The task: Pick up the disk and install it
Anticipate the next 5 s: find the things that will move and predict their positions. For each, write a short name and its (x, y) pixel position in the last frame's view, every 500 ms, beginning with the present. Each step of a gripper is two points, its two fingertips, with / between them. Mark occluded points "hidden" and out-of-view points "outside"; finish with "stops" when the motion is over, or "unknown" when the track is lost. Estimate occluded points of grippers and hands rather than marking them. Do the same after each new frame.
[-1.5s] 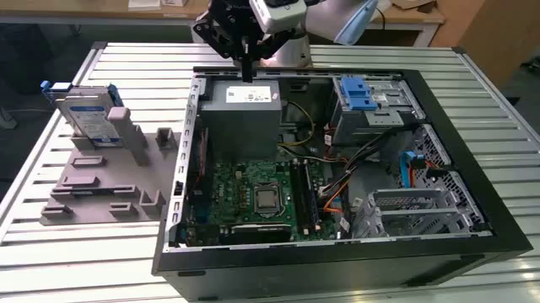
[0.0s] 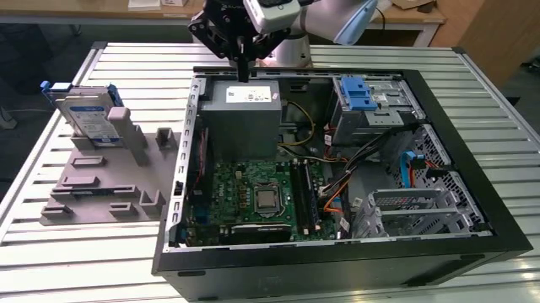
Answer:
black robot gripper: (240, 82)/(246, 82) (239, 81)/(245, 81) (237, 81)/(243, 81) (236, 81)/(241, 81) (233, 80)/(239, 80) (230, 80)/(235, 80) (226, 79)/(231, 79) stops

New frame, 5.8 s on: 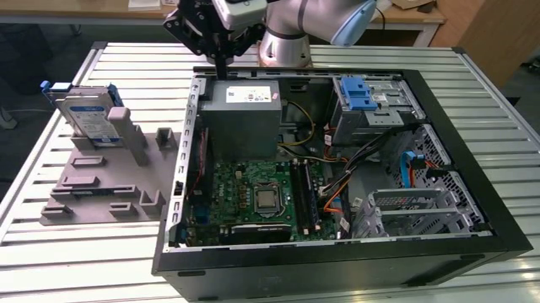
black robot gripper: (219, 79)/(225, 79) (218, 79)/(224, 79) (217, 79)/(223, 79) (216, 79)/(221, 79) (214, 79)/(220, 79) (213, 79)/(219, 79) (213, 79)/(218, 79) (211, 80)/(216, 79) (207, 80)/(213, 79) (202, 79)/(208, 79) (201, 80)/(206, 79)

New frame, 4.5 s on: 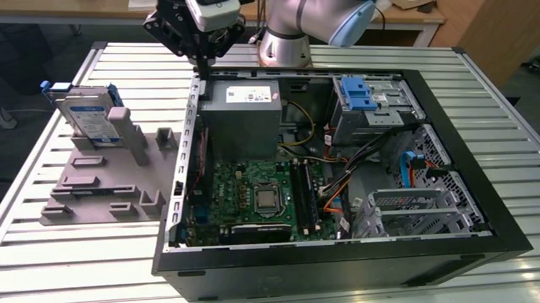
black robot gripper: (202, 79)/(208, 79) (201, 80)/(206, 79) (199, 80)/(204, 79) (197, 80)/(202, 79) (194, 80)/(200, 79) (193, 80)/(199, 79) (192, 80)/(198, 79) (191, 80)/(197, 79) stops

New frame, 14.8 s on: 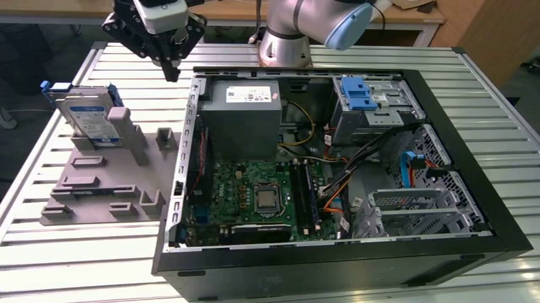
black robot gripper: (169, 81)/(175, 81) (167, 80)/(173, 80) (165, 80)/(171, 80) (164, 79)/(170, 79) (162, 79)/(168, 79) (160, 79)/(166, 79) (159, 79)/(164, 79) (157, 79)/(163, 79) stops

